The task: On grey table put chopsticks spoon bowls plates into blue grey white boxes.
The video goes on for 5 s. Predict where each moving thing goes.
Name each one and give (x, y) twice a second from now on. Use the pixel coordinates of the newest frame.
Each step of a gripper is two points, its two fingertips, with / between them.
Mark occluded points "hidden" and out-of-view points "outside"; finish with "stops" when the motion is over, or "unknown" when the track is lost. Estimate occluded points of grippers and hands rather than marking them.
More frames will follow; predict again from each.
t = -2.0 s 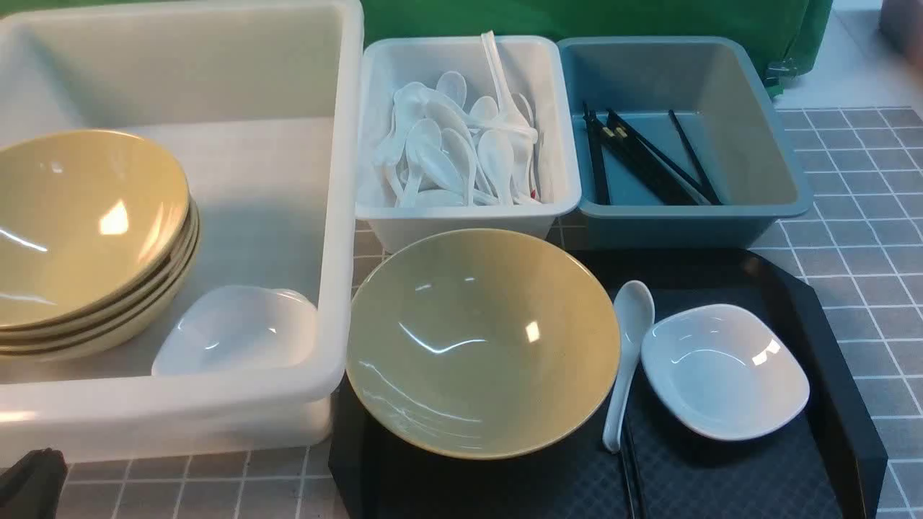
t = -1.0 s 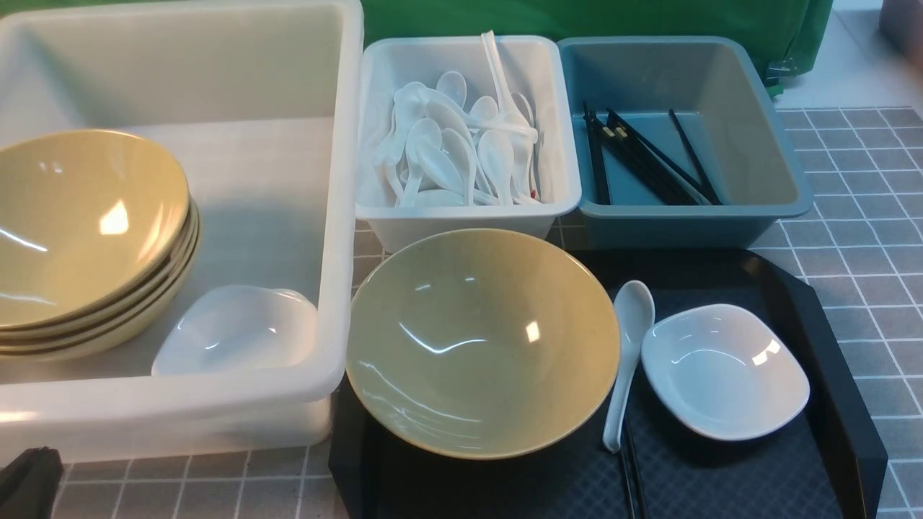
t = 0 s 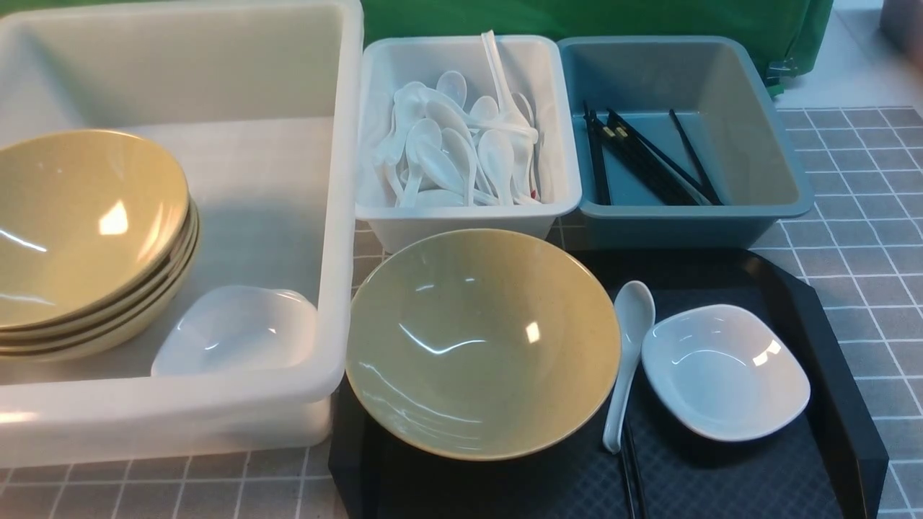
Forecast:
large yellow bowl: (483, 343) (483, 343) (483, 343) (512, 355) (560, 375) (571, 379) (414, 231) (191, 101) (58, 209) (54, 216) (53, 215)
robot's left gripper: outside (116, 182)/(116, 182) (511, 335)/(511, 335) (652, 408)/(652, 408) (461, 275)/(492, 295) (467, 321)/(482, 330) (465, 190)/(467, 191) outside outside outside (27, 241)/(27, 241)
robot's right gripper: outside outside (910, 389)/(915, 387) (909, 388)/(913, 386) (910, 384)/(914, 382) (909, 383)/(914, 381) (908, 386)/(914, 383) (909, 382)/(915, 380) (912, 375)/(918, 373) (911, 376)/(918, 373) (853, 427)/(867, 420)

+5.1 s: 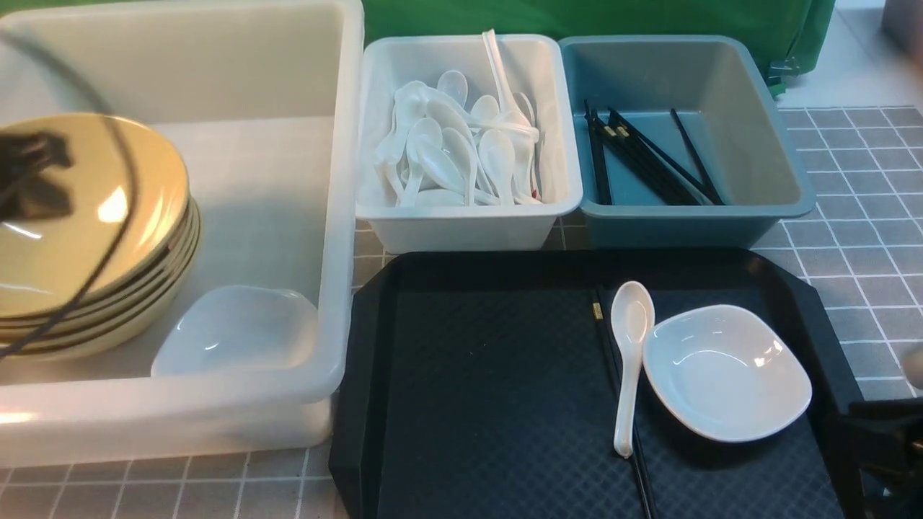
small white dish: (725, 372) (725, 372) (738, 364) (738, 366) (729, 332) (642, 288) (452, 308) (262, 329) (236, 332) stops
white soup spoon: (630, 359) (630, 359) (630, 359) (630, 359) (637, 345) (645, 326) (643, 331) (641, 335) (627, 329) (629, 329) (602, 218)
pair of black chopsticks: (623, 409) (623, 409) (623, 409) (623, 409) (620, 409) (616, 408) (616, 408) (616, 408) (616, 408) (631, 403) (676, 386)
robot's left gripper: (79, 186)/(79, 186) (121, 285)/(121, 285) (72, 429)/(72, 429) (50, 415)/(50, 415) stops
robot's right gripper: (830, 436)/(854, 423) (749, 335)/(790, 314) (737, 360)/(760, 348) (745, 320)/(790, 298) (736, 343)/(760, 333) (659, 128)/(666, 126) (281, 222)/(291, 216) (322, 181)/(366, 146) (671, 300)/(717, 292) (619, 315)/(654, 312) (628, 181)/(636, 179)

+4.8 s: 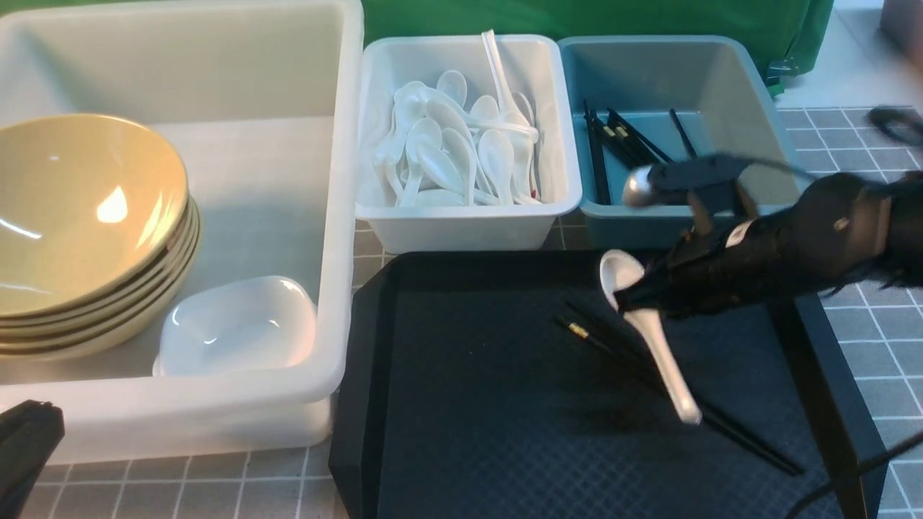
white soup spoon: (646, 327) (535, 55) (463, 133) stops
pair of black chopsticks: (676, 386) (676, 386) (676, 386) (676, 386) (666, 375) (690, 92) (626, 135) (609, 163) stops
robot's right gripper: (638, 294)/(646, 292) outside (533, 158)/(573, 140) (617, 372)/(647, 340) (607, 361)/(616, 352) outside (728, 38)/(761, 27) outside outside outside outside

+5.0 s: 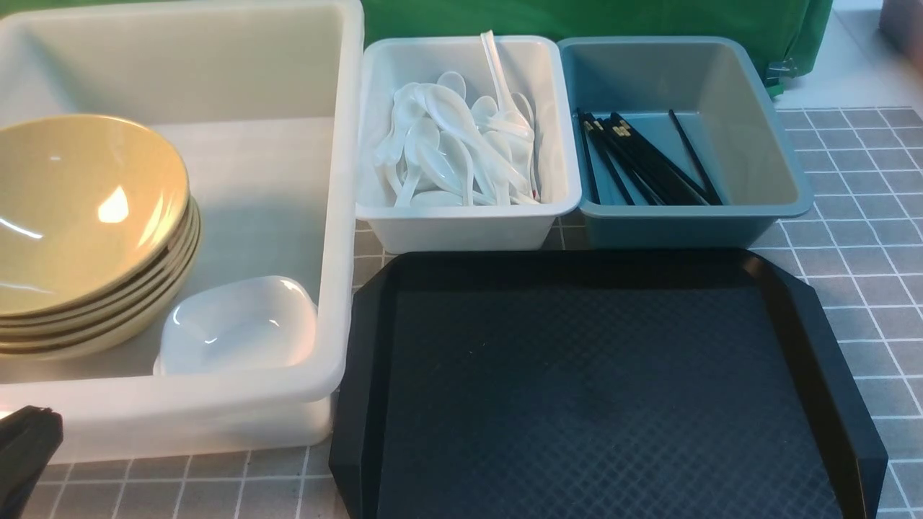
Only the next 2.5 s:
robot's left gripper: (49, 423)/(49, 423) outside (70, 468)/(70, 468) stops

